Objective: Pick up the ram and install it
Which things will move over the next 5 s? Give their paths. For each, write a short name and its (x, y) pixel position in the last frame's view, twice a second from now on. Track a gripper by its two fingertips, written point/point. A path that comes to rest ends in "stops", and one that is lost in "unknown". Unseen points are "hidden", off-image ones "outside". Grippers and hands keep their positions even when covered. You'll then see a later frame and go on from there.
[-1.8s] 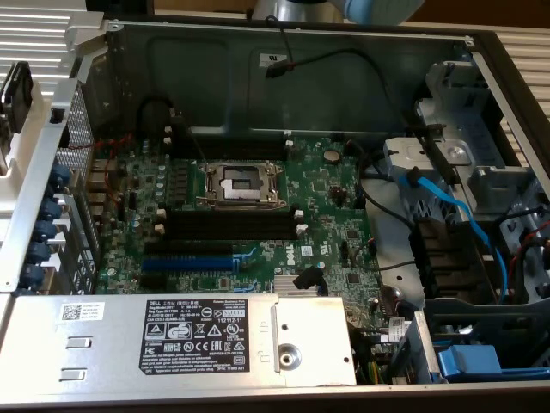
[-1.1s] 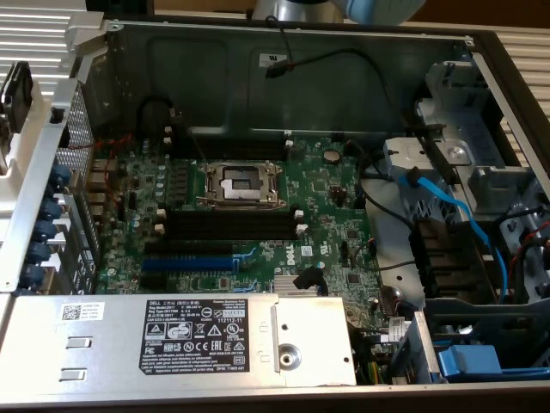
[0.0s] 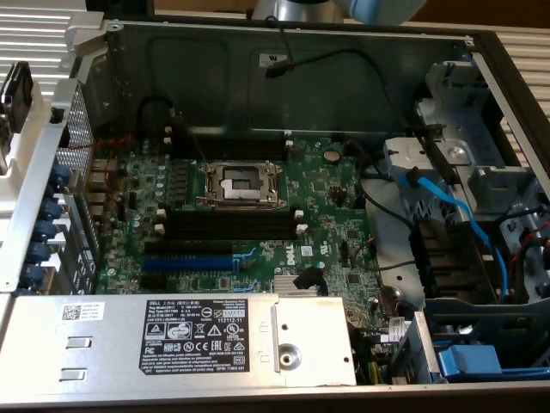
green RAM module: hidden hidden hidden hidden hidden (21, 3) (42, 3) (63, 4) (78, 5) (100, 7) (128, 9)
gripper: outside outside outside outside outside outside outside outside outside outside outside/(134, 1)

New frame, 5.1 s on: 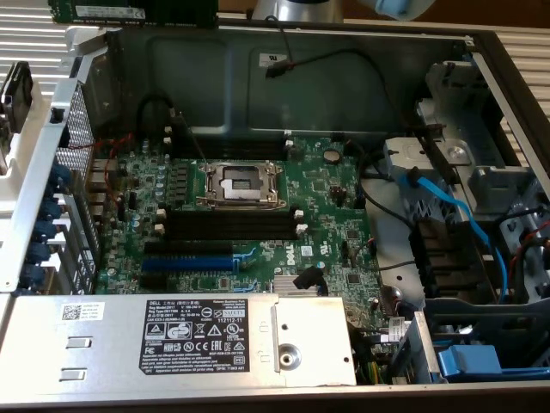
green RAM module: (133, 9) (158, 12) (183, 14) (208, 17) (233, 21) (244, 24) (247, 34) (247, 45) (247, 51) (245, 55) (240, 59)
gripper: (140, 0)/(140, 2) (166, 3)/(166, 5) (193, 6)/(193, 7) (216, 8)/(216, 10) (240, 12)/(241, 13) (252, 14)/(252, 16) (253, 23)/(253, 25) (254, 38)/(255, 39) (255, 44)/(255, 46) (250, 46)/(250, 48) (246, 50)/(246, 52)

